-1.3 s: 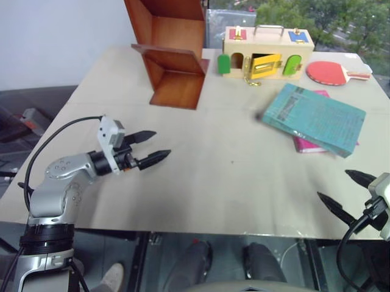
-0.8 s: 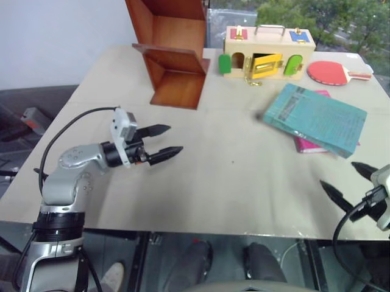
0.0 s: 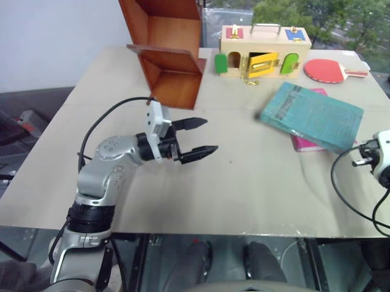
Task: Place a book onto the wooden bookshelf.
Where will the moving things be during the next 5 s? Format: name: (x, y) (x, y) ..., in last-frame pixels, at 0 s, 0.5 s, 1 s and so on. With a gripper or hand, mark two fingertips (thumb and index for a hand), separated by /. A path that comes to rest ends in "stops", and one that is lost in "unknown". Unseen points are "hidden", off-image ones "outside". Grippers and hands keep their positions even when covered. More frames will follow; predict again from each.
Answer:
teal book: (311, 117) (306, 116) (301, 115) (297, 114) (297, 114) (296, 118) (297, 118) (296, 116) (294, 114) stops
pink book: (318, 119) (319, 119) (319, 119) (320, 119) (320, 119) (319, 122) (319, 122) (319, 120) (315, 120) (310, 124) (308, 126)
left gripper: (208, 120)/(218, 147) (210, 123)/(222, 147) (212, 126)/(226, 147) (212, 128)/(228, 147) (210, 129)/(227, 147) (211, 128)/(228, 148) (211, 127)/(227, 147) (213, 125)/(229, 145) (210, 125)/(227, 144) stops
right gripper: (355, 158)/(361, 149) (361, 137)/(366, 131) (366, 117)/(370, 112) (365, 106)/(367, 102) (345, 129)/(346, 125) (333, 146)/(335, 143) (319, 162)/(320, 160) (345, 136)/(347, 131) (349, 127)/(350, 122) (337, 145)/(338, 141) (325, 146)/(326, 143)

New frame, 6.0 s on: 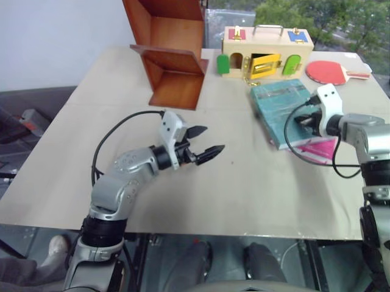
teal book: (292, 113) (293, 113) (291, 112) (301, 123) (309, 132) (309, 134) (308, 134) (308, 134) (311, 133) (310, 132) (305, 133)
left gripper: (208, 128)/(225, 145) (211, 126)/(228, 144) (212, 125)/(228, 145) (212, 127)/(227, 150) (214, 130)/(227, 153) (232, 135)/(244, 151) (267, 144)/(282, 146) (275, 141)/(288, 139) (280, 140)/(284, 138) (272, 139)/(279, 141) (250, 132)/(258, 140)
right gripper: (294, 120)/(296, 118) (291, 129)/(293, 126) (286, 118)/(288, 115) (296, 127)/(298, 124) (302, 127)/(306, 125) (305, 127)/(321, 120) (311, 161)/(343, 146) (310, 178)/(348, 163) (317, 164)/(359, 154) (325, 139)/(358, 132) (322, 125)/(338, 120)

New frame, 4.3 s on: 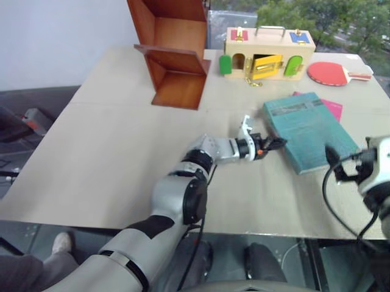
teal book: (311, 132) (307, 133) (303, 133) (302, 135) (304, 136) (308, 137) (308, 137) (306, 136) stops
left gripper: (282, 142)/(287, 141) (259, 135)/(267, 141) (236, 128)/(246, 140) (240, 133)/(250, 144) (255, 139)/(264, 145) (268, 145)/(275, 144) (269, 142)/(277, 139) (267, 147)/(275, 147) (262, 149)/(270, 152) (245, 133)/(253, 145) (230, 125)/(239, 144)
right gripper: (325, 145)/(366, 137) (323, 130)/(346, 125) (321, 116)/(326, 113) (316, 126)/(330, 116) (309, 152)/(339, 134) (296, 191)/(330, 170) (299, 181)/(338, 162) (335, 135)/(354, 123) (361, 99)/(364, 94) (343, 109)/(347, 101) (331, 115)/(334, 106)

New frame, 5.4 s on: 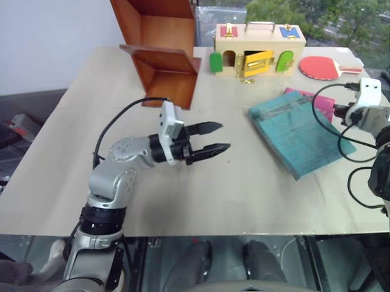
teal book: (301, 133) (298, 133) (296, 133) (296, 133) (289, 133) (286, 137) (281, 137) (262, 140) (256, 141) (259, 142) (263, 143)
pink book: (303, 120) (300, 119) (297, 120) (297, 120) (290, 119) (286, 121) (282, 120) (262, 122) (254, 122) (257, 123) (262, 124)
left gripper: (222, 125)/(231, 145) (223, 123)/(232, 143) (220, 125)/(229, 145) (219, 128)/(226, 151) (218, 131)/(224, 155) (219, 131)/(225, 155) (219, 133)/(225, 156) (214, 133)/(222, 156) (214, 130)/(222, 152) (223, 126)/(231, 148) (222, 120)/(229, 142)
right gripper: (333, 111)/(334, 106) (327, 116)/(330, 108) (321, 115)/(324, 108) (321, 114)/(324, 108) (313, 113)/(314, 107) (313, 110)/(313, 105) (305, 119)/(305, 113) (287, 117)/(287, 113) (278, 102)/(284, 97) (283, 82)/(306, 75) (272, 159)/(290, 148)
human hand: outside (10, 45)/(22, 28) (8, 50)/(16, 35) (3, 54)/(11, 41) outside outside outside outside outside outside outside

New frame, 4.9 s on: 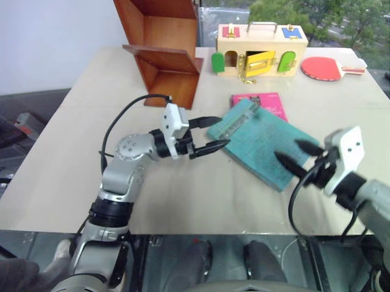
teal book: (263, 143) (262, 144) (264, 140) (268, 138) (271, 135) (267, 133) (260, 128) (256, 126) (258, 126) stops
left gripper: (222, 119)/(231, 141) (219, 124)/(224, 145) (208, 130)/(213, 150) (212, 135)/(217, 155) (215, 141)/(220, 160) (215, 141)/(219, 159) (210, 141)/(215, 159) (209, 140)/(215, 155) (227, 142)/(232, 144) (237, 137)/(247, 132) (237, 133)/(242, 129)
right gripper: (274, 152)/(295, 141) (261, 186)/(269, 178) (233, 176)/(241, 169) (262, 174)/(278, 163) (290, 172)/(316, 157) (305, 171)/(323, 160) (291, 161)/(300, 154) (281, 174)/(299, 155) (267, 164)/(295, 138) (261, 155)/(292, 129) (261, 154)/(293, 129)

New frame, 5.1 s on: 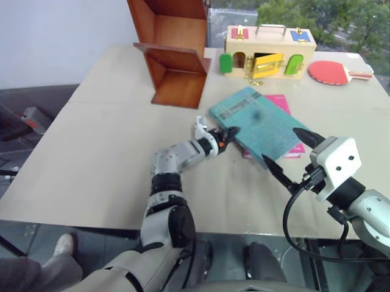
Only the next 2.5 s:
teal book: (260, 127) (251, 72) (222, 4) (166, 38) stops
pink book: (270, 125) (271, 125) (267, 125) (263, 123) stops
left gripper: (236, 133)/(240, 128) (227, 85)/(231, 81) (198, 2)/(201, 0) (163, 46)/(166, 29) (160, 52)/(165, 16) (198, 89)/(213, 101)
right gripper: (261, 154)/(293, 129) (269, 150)/(302, 127) (276, 137)/(313, 114) (265, 127)/(302, 105) (274, 123)/(314, 99) (280, 140)/(311, 118)

